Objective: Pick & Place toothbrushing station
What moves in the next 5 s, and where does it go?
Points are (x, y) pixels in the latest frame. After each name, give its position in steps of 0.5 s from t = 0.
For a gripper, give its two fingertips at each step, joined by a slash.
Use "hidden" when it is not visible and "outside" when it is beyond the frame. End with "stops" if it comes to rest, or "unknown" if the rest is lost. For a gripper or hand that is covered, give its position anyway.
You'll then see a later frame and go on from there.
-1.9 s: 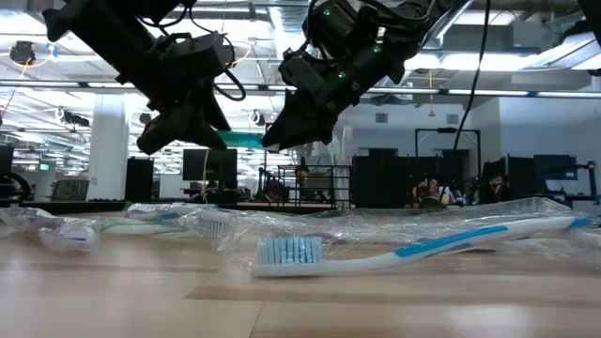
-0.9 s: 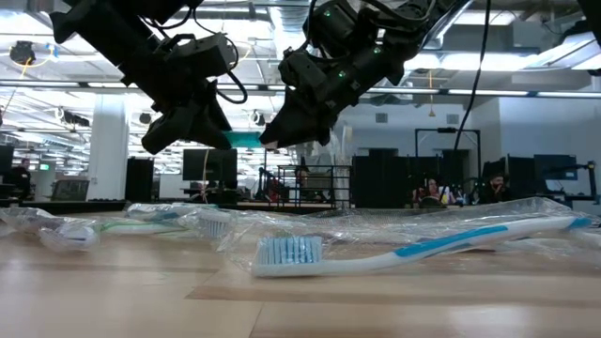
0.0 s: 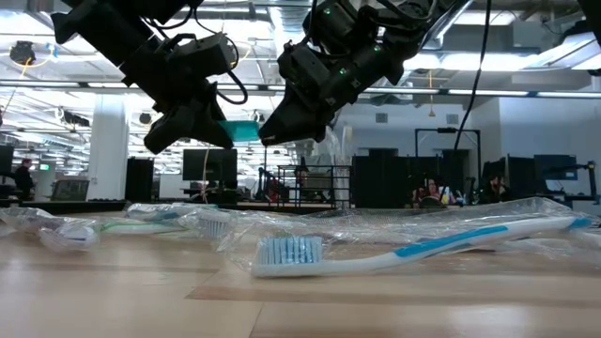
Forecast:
small teal mouthwash bottle: (241, 131) (240, 103) (239, 75) (239, 51) (242, 44) (255, 27) (265, 30) (267, 25) stops
robot's left gripper: (233, 137)/(232, 143) (234, 143)/(233, 147) (236, 102)/(235, 101) (235, 76)/(233, 74) (239, 70)/(237, 68) (249, 52)/(249, 49) (264, 58)/(264, 54) (269, 50)/(269, 45) (271, 47)/(270, 42) stops
robot's right gripper: (261, 135)/(264, 142) (276, 105)/(276, 111) (285, 72)/(284, 77) (284, 30)/(280, 37) (279, 19)/(273, 33) (267, 17)/(263, 28) (265, 14)/(261, 24) (267, 17)/(262, 27) stops

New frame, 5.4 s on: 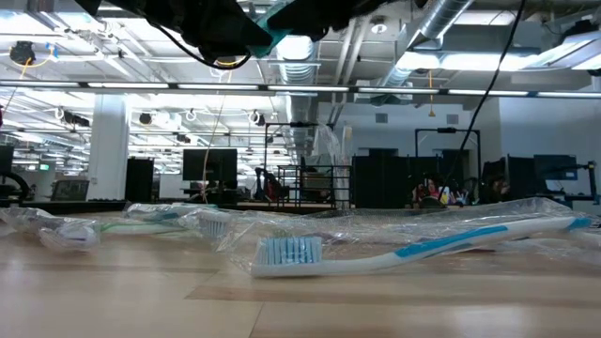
small teal mouthwash bottle: (272, 25) (293, 41) (304, 73) (307, 104) (310, 135) (313, 141) (312, 144) (317, 154) (318, 157) (314, 158) (311, 158)
robot's right gripper: (270, 24)/(269, 28) (292, 42)/(291, 46) (308, 80)/(308, 83) (307, 113)/(309, 116) (306, 135)/(308, 136) (310, 138)/(312, 139) (309, 141)/(312, 143) (314, 153)/(316, 155) (313, 159)/(315, 160) (308, 163)/(311, 164) (311, 169)/(313, 170)

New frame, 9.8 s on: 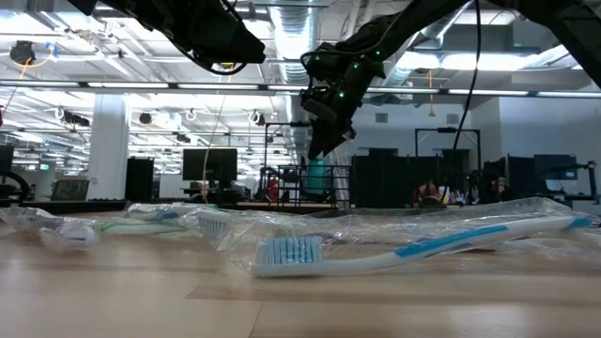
small teal mouthwash bottle: (316, 170) (318, 172) (317, 176) (316, 178) (316, 178) (316, 178) (309, 197) (306, 205) stops
robot's left gripper: (264, 58)/(262, 51) (264, 58)/(262, 51) (264, 58)/(262, 51) (264, 58)/(262, 51) (264, 58)/(262, 51) (264, 58)/(262, 51) (264, 58)/(262, 51) (264, 58)/(262, 51) (263, 59)/(262, 52) (254, 88)/(255, 86) (232, 137)/(235, 138)
robot's right gripper: (310, 169)/(314, 171) (313, 171)/(316, 172) (312, 173)/(315, 174) (309, 179)/(313, 180) (309, 179)/(313, 180) (309, 178)/(313, 179) (309, 177)/(315, 178) (316, 136)/(321, 140) (339, 110)/(342, 115) (362, 100)/(362, 106) (379, 112)/(377, 117)

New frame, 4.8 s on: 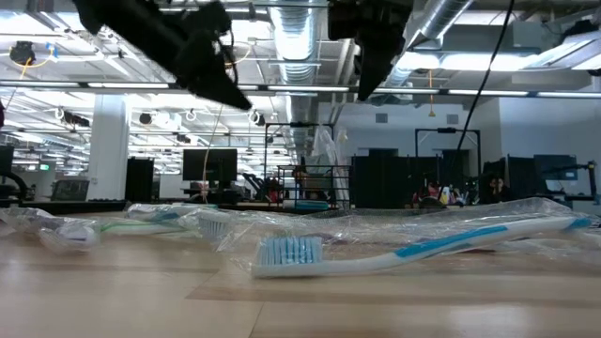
small teal mouthwash bottle: (199, 210) (199, 210) (199, 210) (199, 210) (199, 210) (199, 210) (199, 210) (204, 209) (214, 207) (224, 206) (224, 206)
robot's left gripper: (247, 111)/(249, 111) (227, 140)/(231, 142) (203, 162)/(207, 163) (196, 176)/(198, 179) (193, 188)/(193, 192) (192, 193)/(191, 198) (191, 204)/(190, 210) (193, 211)/(194, 216) (199, 215)/(199, 218) (209, 221)/(207, 221) (211, 219)/(209, 220)
robot's right gripper: (364, 93)/(363, 100) (398, 130)/(396, 135) (400, 128)/(396, 134) (385, 117)/(381, 124) (385, 117)/(381, 123) (385, 110)/(379, 117) (384, 110)/(378, 117) stops

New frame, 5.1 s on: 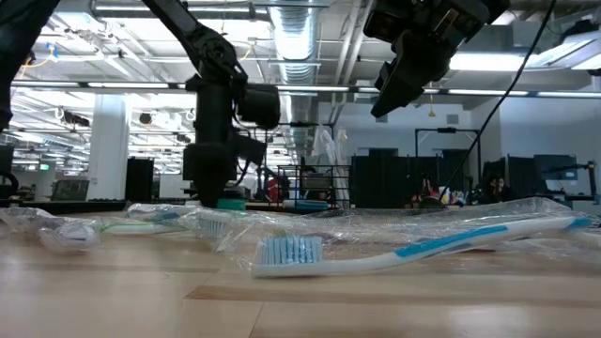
small teal mouthwash bottle: (224, 207) (213, 211) (205, 212) (202, 212) (202, 212) (206, 209) (211, 204) (216, 198) (225, 137) (223, 105) (222, 99)
robot's left gripper: (211, 213)/(209, 214) (199, 204)/(195, 206) (196, 191)/(192, 195) (182, 200)/(176, 206) (181, 218)/(175, 223) (192, 206)/(189, 208) (191, 208)/(188, 209) (192, 199)/(188, 198) (201, 137)/(197, 131) (194, 123)/(189, 115) (194, 114)/(189, 105)
robot's right gripper: (380, 107)/(375, 114) (376, 104)/(371, 111) (372, 100)/(368, 108) (371, 99)/(366, 107) (368, 97)/(364, 105) (368, 97)/(364, 105) (366, 95)/(361, 103) (326, 136)/(323, 140) (292, 117)/(291, 119) (274, 89)/(273, 90) (267, 73)/(264, 74)

